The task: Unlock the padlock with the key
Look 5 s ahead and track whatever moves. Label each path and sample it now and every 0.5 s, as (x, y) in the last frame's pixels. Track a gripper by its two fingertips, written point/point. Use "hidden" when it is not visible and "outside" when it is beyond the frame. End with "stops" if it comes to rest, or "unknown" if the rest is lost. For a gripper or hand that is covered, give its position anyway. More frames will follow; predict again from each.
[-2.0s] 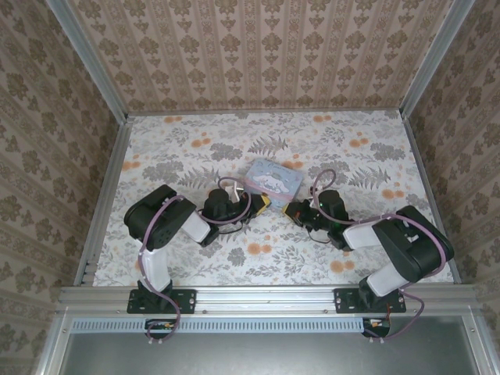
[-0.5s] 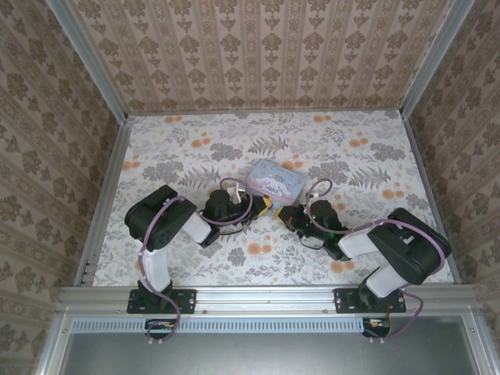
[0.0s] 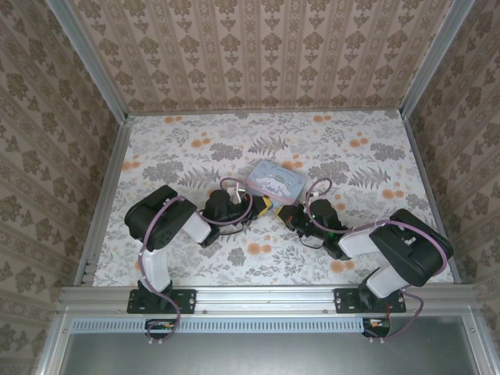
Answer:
blue cartoon tin box: (276, 185) (275, 184) (273, 182) (271, 180) (268, 179) (266, 178) (266, 178) (265, 178) (265, 177) (264, 177) (270, 180)
small blue padlock: (270, 206) (270, 205) (270, 204) (268, 203) (266, 201) (266, 200) (266, 200) (265, 200) (265, 198) (263, 198) (267, 200)
small metal key: (275, 212) (274, 211) (273, 209) (272, 208) (271, 207) (272, 206) (273, 205) (272, 204) (270, 202) (269, 202) (271, 205)
robot's right gripper: (276, 212)/(276, 212) (275, 210)/(275, 210) (276, 209)/(276, 209) (276, 208)/(276, 208) (274, 206)/(274, 207) (271, 204)/(272, 205) (274, 204)/(274, 204) (271, 203)/(271, 204) (270, 200)/(271, 200) (269, 198)/(269, 200) (271, 201)/(277, 210)

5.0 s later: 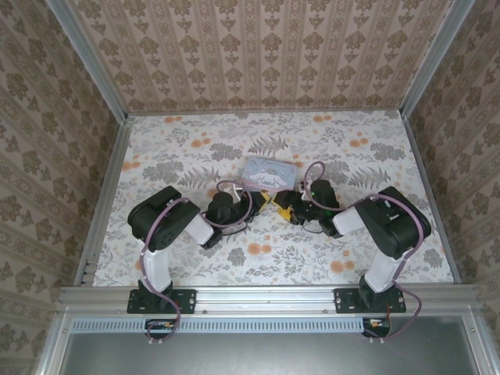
small metal key: (271, 205) (270, 210) (269, 214) (268, 215) (268, 215) (268, 215) (267, 214) hidden hidden hidden hidden
robot's left gripper: (268, 199)/(268, 198) (267, 207)/(267, 206) stops
robot's right gripper: (271, 200)/(277, 210) (278, 211)/(286, 215) (274, 224)/(285, 221) (273, 224)/(286, 219) (274, 224)/(287, 218) (274, 222)/(287, 216) (273, 220)/(285, 215) (271, 215)/(283, 209) (271, 225)/(280, 218) (269, 218)/(276, 212) (270, 214)/(275, 210)

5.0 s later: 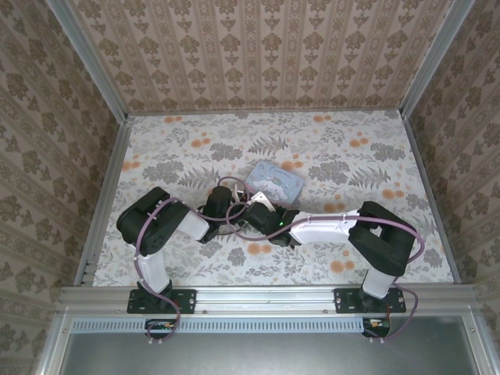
blue cartoon tin box: (274, 187) (273, 185) (273, 183) (274, 185) (275, 186) (275, 186) (273, 184) (271, 182) (270, 184) (270, 181) (266, 173)
small metal key: hidden hidden hidden hidden hidden hidden hidden (266, 213) (266, 213) (268, 213) (275, 206)
robot's left gripper: (266, 208)/(266, 208) (265, 204)/(266, 204) (267, 204)/(267, 203) (267, 208)/(267, 207) (267, 208)/(267, 207) (267, 208)/(267, 208) (266, 206)/(266, 206) (264, 204)/(264, 203) (265, 206)/(265, 205) (262, 213)/(265, 209) (249, 215)/(258, 206)
robot's right gripper: (270, 214)/(275, 210) (271, 208)/(271, 207) (270, 208)/(274, 206) (270, 202)/(278, 201) (269, 219)/(277, 215) (271, 216)/(276, 213) (273, 211)/(273, 211) (269, 210)/(270, 210) (266, 212)/(276, 212) (271, 205)/(281, 207) (273, 184)/(283, 188)

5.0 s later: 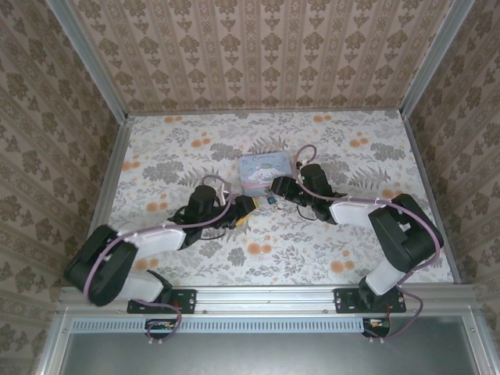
robot's left gripper: (248, 215)/(257, 206) (224, 202)/(240, 192) (217, 184)/(239, 175) (211, 174)/(235, 169) (212, 173)/(237, 169) (222, 178)/(246, 174) (226, 180)/(250, 177) stops
robot's right gripper: (273, 184)/(283, 188) (278, 193)/(288, 197) (282, 198)/(299, 202) (282, 197)/(304, 203) (278, 204)/(293, 207) (277, 208)/(287, 210) (275, 204)/(284, 205) (271, 200)/(279, 201) (269, 198)/(275, 199) stops

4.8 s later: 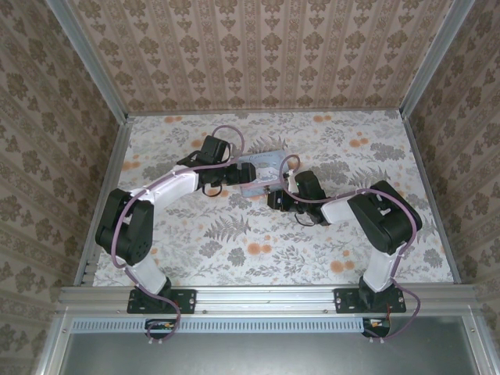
small blue padlock: (270, 198) (272, 199) (274, 200) (276, 200) (277, 200) (278, 197) (280, 193) (284, 188) (289, 183) (293, 182) (277, 207)
small metal key: hidden (274, 208) (275, 209) (277, 209) (278, 208) (278, 206) (280, 202) (285, 197) (290, 192) (294, 191) (279, 215)
robot's left gripper: (228, 179)/(252, 176) (229, 179)/(252, 176) (233, 177)/(258, 178) (231, 177)/(257, 184) (234, 178)/(260, 186) (235, 178)/(261, 186) (238, 178)/(264, 185) (239, 179)/(265, 186) (240, 179)/(266, 186) (239, 178)/(265, 185) (228, 176)/(255, 183)
robot's right gripper: (267, 199)/(275, 200) (271, 200)/(274, 201) (275, 202)/(276, 203) (278, 203)/(278, 203) (278, 203)/(279, 204) (277, 202)/(277, 202) (281, 194)/(281, 194) (281, 189)/(282, 190) (289, 173)/(290, 173) (295, 183)/(295, 183) (283, 203)/(284, 203)

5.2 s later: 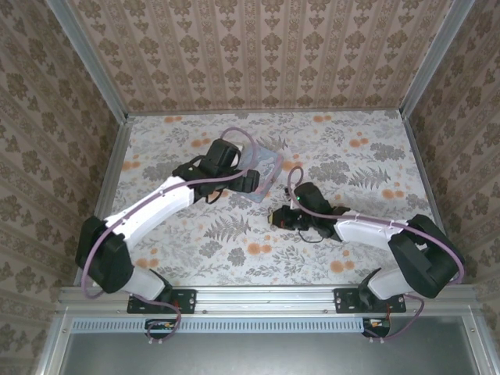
small blue padlock: (271, 216) (237, 239) (245, 241) stops
small metal key: (273, 225) (238, 247) (246, 248) stops
robot's left gripper: (226, 173)/(253, 179) (218, 189)/(245, 192) (218, 191)/(245, 194) (211, 186)/(239, 189) (176, 168)/(208, 172) (124, 173)/(155, 168) (141, 179)/(169, 176) (149, 183)/(176, 182) (150, 177)/(177, 176) stops
robot's right gripper: (271, 219)/(272, 219) (237, 240)/(238, 240) (247, 238)/(251, 239) (266, 210)/(286, 214) (310, 170)/(338, 174) (352, 151)/(382, 159) (346, 172)/(374, 177) (343, 178)/(370, 182) (336, 169)/(363, 171) stops

